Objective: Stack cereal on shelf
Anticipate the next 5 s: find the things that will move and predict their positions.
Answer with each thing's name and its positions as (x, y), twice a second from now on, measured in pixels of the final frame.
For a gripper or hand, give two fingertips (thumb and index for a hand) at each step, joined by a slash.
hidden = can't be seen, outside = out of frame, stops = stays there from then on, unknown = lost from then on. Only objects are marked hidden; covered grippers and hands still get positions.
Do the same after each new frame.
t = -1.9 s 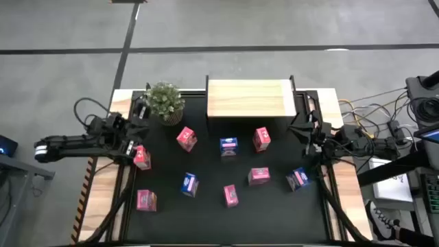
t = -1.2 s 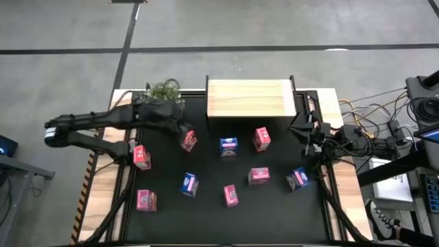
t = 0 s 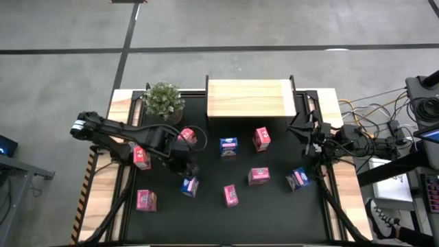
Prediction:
blue cereal box: (190, 185) (190, 185) (203, 175) (217, 165) (230, 156) (231, 104) (231, 85) (229, 86) (228, 83) stops
left gripper: (182, 178)/(198, 175) (182, 179)/(199, 183) (196, 173)/(209, 171) (210, 167)/(219, 160) (224, 161)/(230, 149) (226, 110)/(231, 97) (226, 90)/(231, 77) (224, 90)/(230, 78) (221, 83)/(232, 77) (220, 78)/(234, 76) (220, 85)/(237, 83)

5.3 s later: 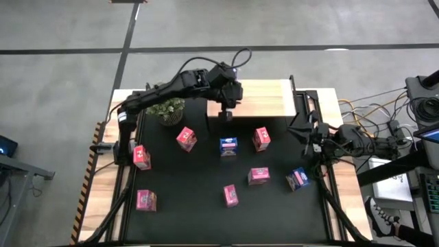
left gripper: (219, 91)/(239, 89) (218, 87)/(237, 85) (217, 84)/(235, 82) (220, 80)/(232, 75) (225, 77)/(228, 68) (225, 80)/(230, 69) (223, 77)/(228, 71) (222, 79)/(228, 73) (223, 91)/(231, 84) (225, 86)/(233, 80) (227, 81)/(235, 76)

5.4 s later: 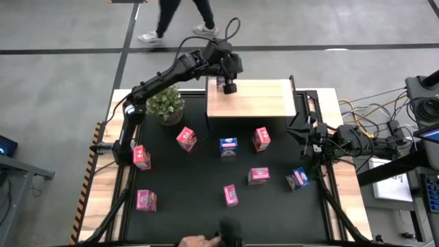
left gripper: (228, 77)/(237, 73) (226, 76)/(234, 73) (227, 76)/(231, 73) (228, 87)/(234, 84) (224, 121)/(233, 117) (209, 142)/(221, 137) (188, 145)/(203, 141) (183, 143)/(197, 137) stops
hand on the left: (209, 246)/(220, 238) (204, 244)/(216, 232) (198, 244)/(209, 229) outside outside outside outside outside outside outside outside

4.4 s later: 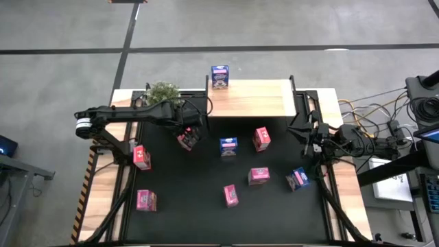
red cereal box: (188, 139) (189, 139) (188, 139) (202, 132) (233, 114) (239, 105) (243, 94) stops
left gripper: (183, 141)/(197, 135) (185, 142)/(195, 134) (185, 142)/(195, 134) (196, 137)/(203, 126) (226, 119)/(233, 106) (233, 110)/(239, 98) (237, 97)/(243, 87) (237, 97)/(244, 87) (232, 106)/(236, 95) (228, 116)/(229, 102) (222, 123)/(221, 108)
right gripper: (287, 129)/(287, 126) (287, 129)/(287, 126) (287, 129)/(287, 126) (287, 129)/(287, 126) (285, 129)/(286, 126) (285, 130)/(286, 127) (285, 130)/(286, 127) (285, 130)/(286, 127) (284, 128)/(285, 125) (283, 126)/(284, 123) (280, 122)/(280, 119)

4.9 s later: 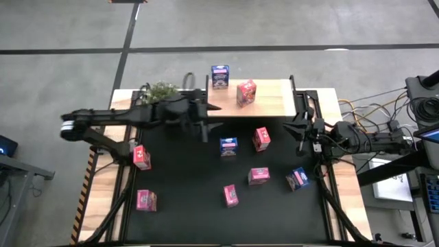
red cereal box: (246, 93) (246, 93) (246, 93) (246, 93) (246, 93) (246, 93) (246, 93) (246, 91) (248, 80) stops
left gripper: (224, 123)/(222, 108) (217, 122)/(214, 108) (210, 121)/(206, 107) (205, 120)/(200, 107) stops
right gripper: (282, 125)/(283, 122) (271, 110)/(271, 107) (259, 96)/(260, 93) (250, 85)/(250, 80) (247, 87)/(248, 77) (246, 91)/(246, 77) (246, 92)/(246, 80) (244, 89)/(246, 79) (248, 78)/(250, 68) stops
hand on the right: outside outside outside outside outside (318, 246)/(297, 238) (315, 245)/(296, 238) (318, 245)/(297, 236) (328, 235)/(302, 226) (326, 231)/(300, 222) (324, 228)/(299, 220)

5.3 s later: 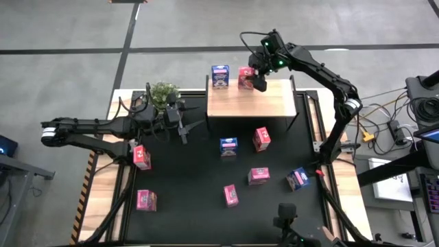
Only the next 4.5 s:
right gripper: (246, 78)/(248, 67) (245, 77)/(248, 65) (246, 77)/(248, 65) (248, 78)/(250, 69) (250, 78)/(252, 71) (250, 77)/(252, 71) (253, 84)/(255, 78) (255, 105)/(259, 98) (257, 132)/(264, 126) (257, 144)/(265, 137)

